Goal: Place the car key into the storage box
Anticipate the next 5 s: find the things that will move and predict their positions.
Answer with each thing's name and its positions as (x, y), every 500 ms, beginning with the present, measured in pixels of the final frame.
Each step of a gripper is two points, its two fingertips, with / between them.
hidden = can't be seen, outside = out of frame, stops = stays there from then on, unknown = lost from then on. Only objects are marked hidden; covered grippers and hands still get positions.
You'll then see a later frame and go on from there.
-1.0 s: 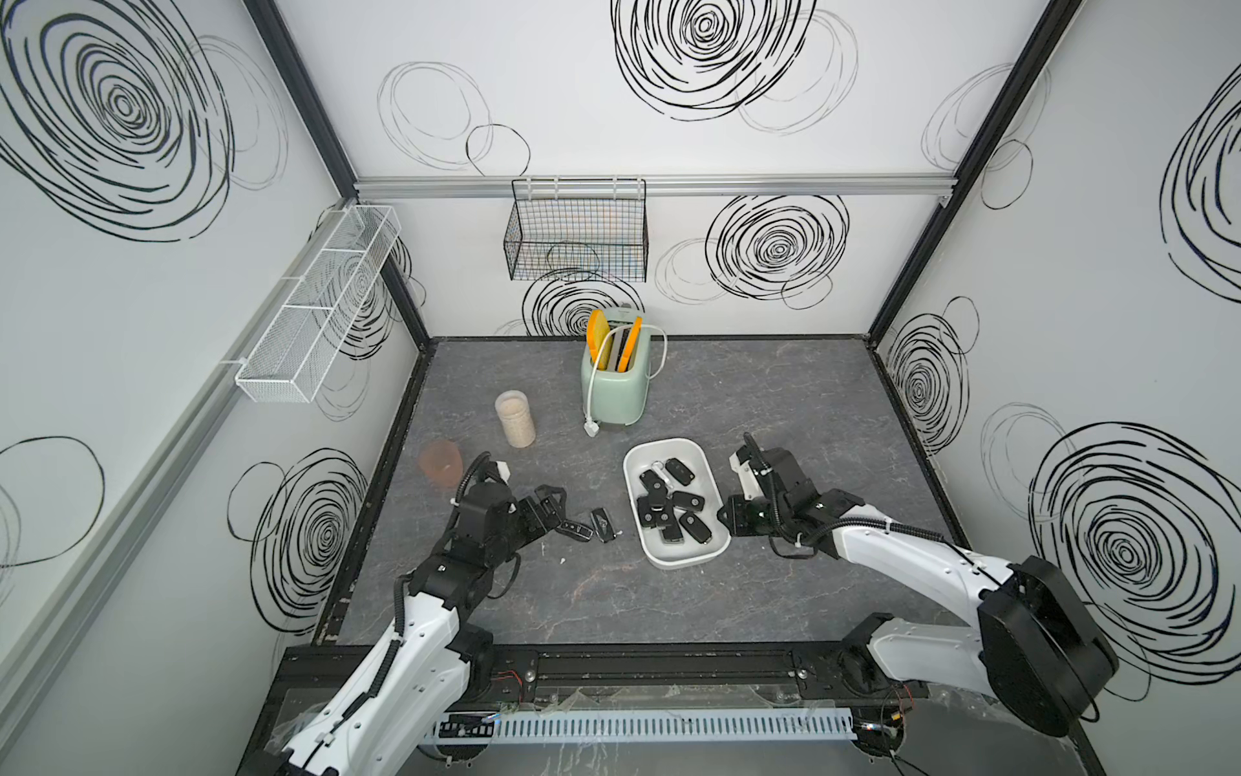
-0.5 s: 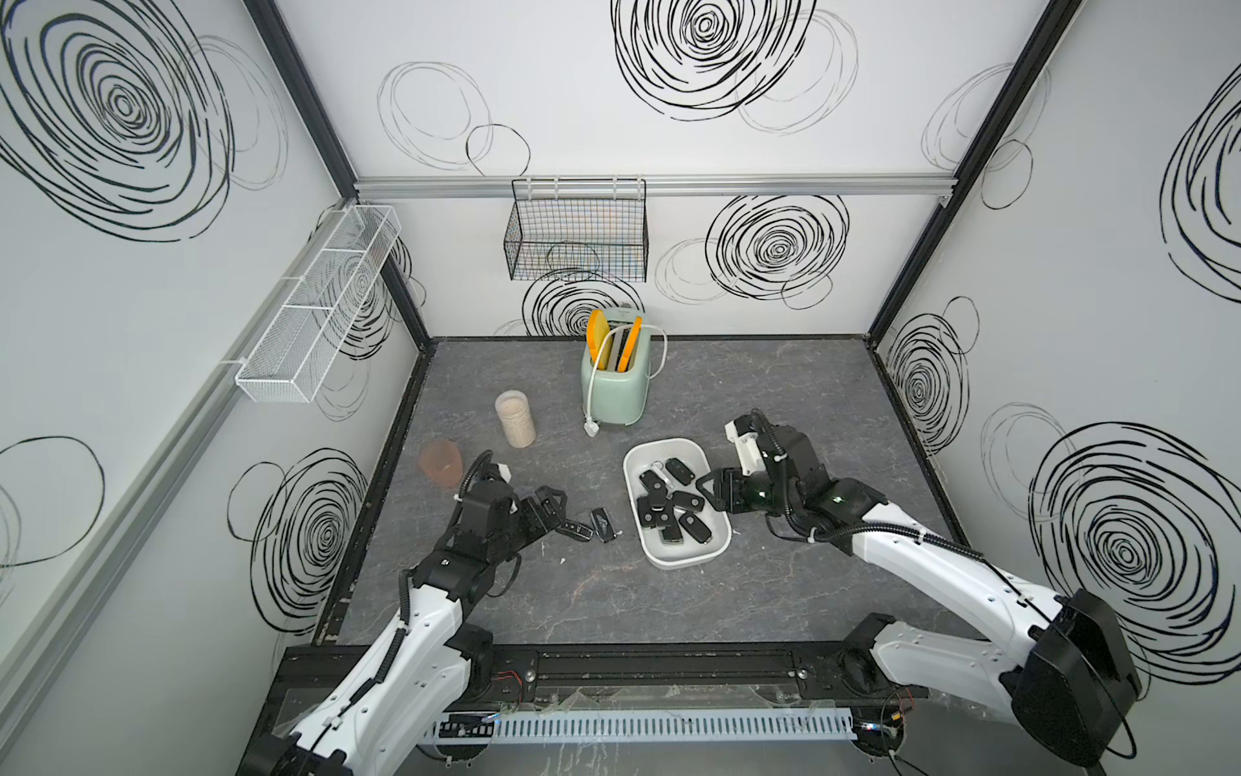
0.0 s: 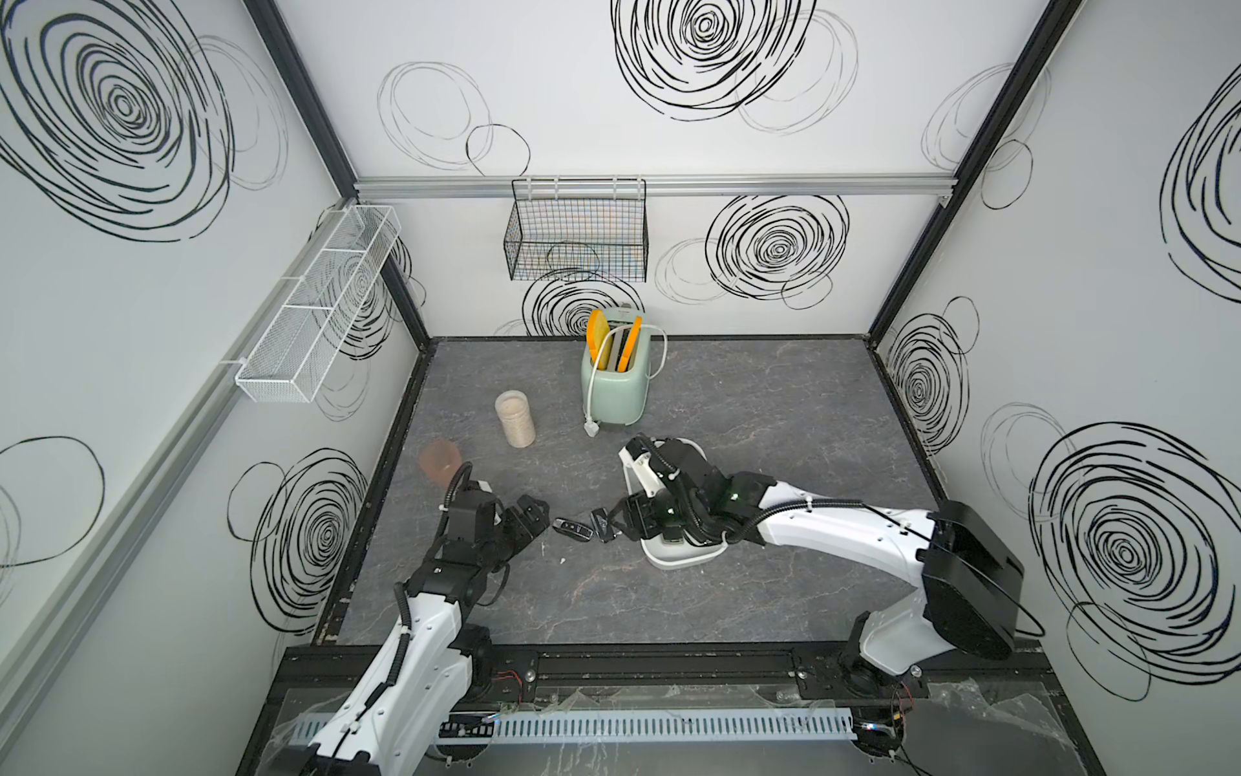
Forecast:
black car key: (603, 524) (602, 525) hidden hidden hidden (593, 516) (632, 468) (685, 483) (685, 497) stops
left gripper: (541, 501)/(547, 522) (543, 501)/(547, 522) (543, 501)/(548, 522) (543, 501)/(549, 522) (543, 501)/(549, 522) (547, 502)/(551, 524) (549, 499)/(555, 518) (566, 493)/(572, 518) (589, 504)/(591, 537) (599, 519)/(599, 550) (598, 526)/(597, 555)
right gripper: (624, 537)/(609, 512) (597, 540)/(583, 512) (592, 541)/(579, 515) (595, 543)/(584, 520) (597, 543)/(586, 522) (595, 532)/(582, 504) (636, 483)/(622, 460) (688, 497)/(679, 473) (688, 508)/(681, 485) (688, 510)/(677, 483) (684, 502)/(670, 470)

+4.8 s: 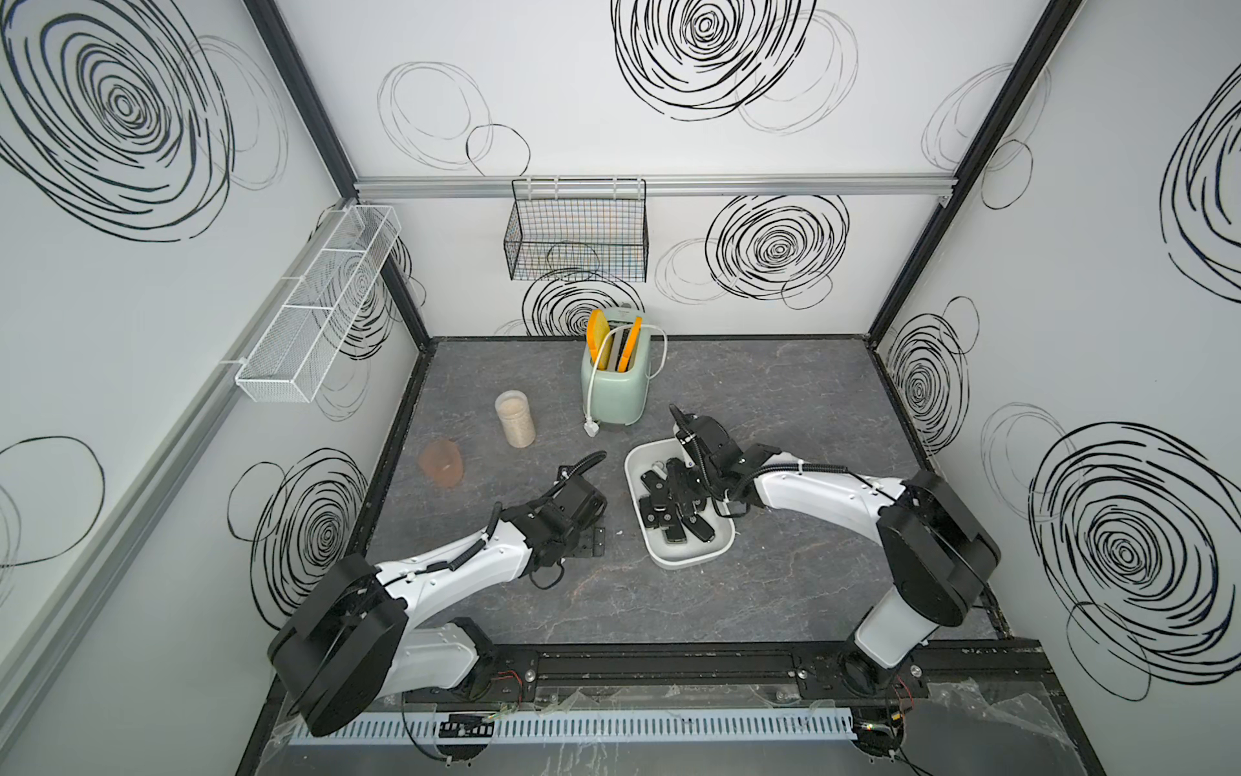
left gripper: (599, 526)/(599, 555) (596, 527)/(594, 555) (594, 529)/(592, 550) (597, 523)/(596, 542) (631, 507)/(630, 525) (676, 522)/(669, 542) (701, 543)/(690, 563) (707, 542)/(694, 565) (674, 473)/(668, 502) (520, 433)/(529, 464) (524, 460)/(529, 491)
right gripper: (686, 506)/(673, 473) (682, 495)/(666, 465) (698, 505)/(687, 478) (703, 508)/(694, 481) (705, 511)/(694, 482) (725, 512)/(711, 483) (744, 512)/(730, 483) (751, 511)/(738, 482) (768, 490)/(767, 461) (791, 481)/(793, 454) (801, 469)/(807, 442)

